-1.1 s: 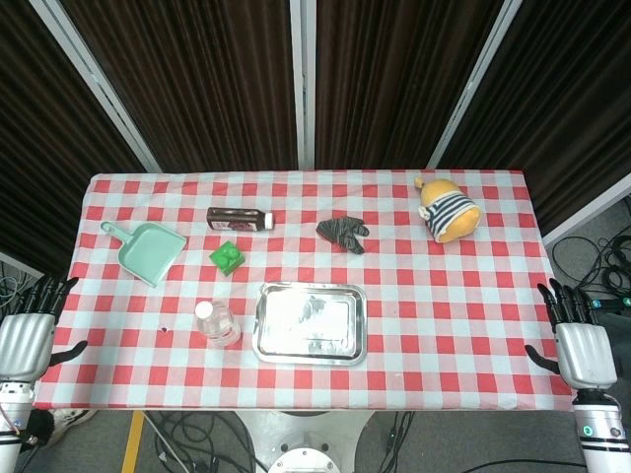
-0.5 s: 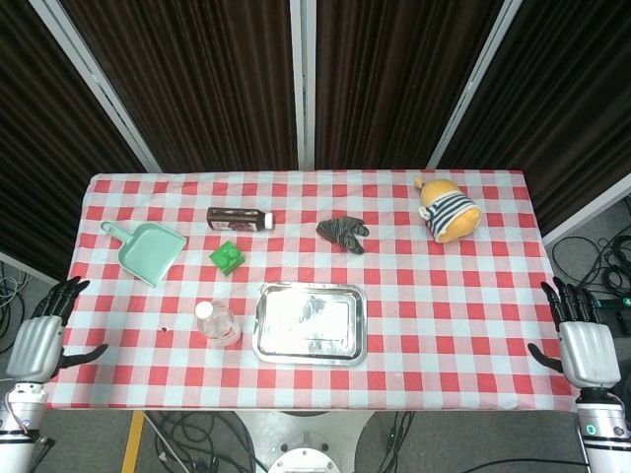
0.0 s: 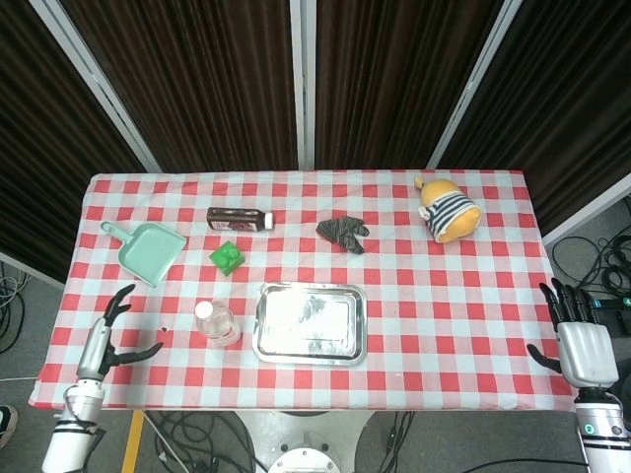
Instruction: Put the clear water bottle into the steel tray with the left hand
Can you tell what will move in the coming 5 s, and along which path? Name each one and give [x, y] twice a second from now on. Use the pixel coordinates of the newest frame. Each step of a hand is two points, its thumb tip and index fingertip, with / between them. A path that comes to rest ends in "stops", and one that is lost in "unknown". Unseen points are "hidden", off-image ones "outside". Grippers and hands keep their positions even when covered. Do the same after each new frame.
clear water bottle with white cap: [218, 323] [218, 323] [218, 323] [219, 321] [212, 326] [213, 291] [213, 277] [221, 275] [239, 276] [246, 262] [223, 252]
left robot hand: [162, 344]/[134, 286] [196, 340]/[171, 280] [213, 348]/[189, 288] [233, 328]/[214, 274] [226, 331]/[214, 300] [228, 297]/[216, 267] [230, 281]/[217, 251] [237, 277]/[226, 248] [254, 280]/[245, 250] [263, 267]/[253, 234] [241, 256]/[229, 222]
right robot hand: [528, 346]/[540, 284] [529, 346]/[542, 284] [531, 345]/[545, 283] [533, 344]/[548, 282] [535, 344]/[550, 282] [537, 343]/[553, 281] [538, 343]/[554, 281] [537, 344]/[552, 281] [538, 343]/[554, 281] stops

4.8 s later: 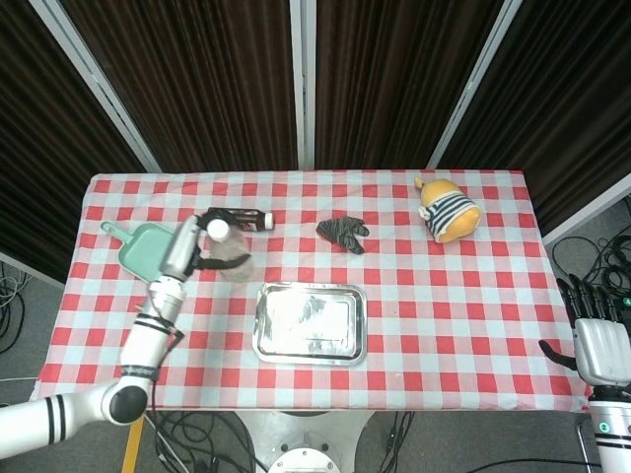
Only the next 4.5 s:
clear water bottle with white cap: [231, 251] [212, 252] [257, 281] [288, 304] [293, 316] [294, 320] [296, 319] stops
left robot hand: [248, 256]/[237, 221] [230, 255]/[218, 223] [273, 285]/[264, 254] [305, 310]/[297, 279] [310, 323]/[304, 292] [310, 329]/[309, 295] [312, 324]/[310, 268] [299, 293]/[295, 224] [145, 244]/[135, 189] [100, 308]/[98, 257]

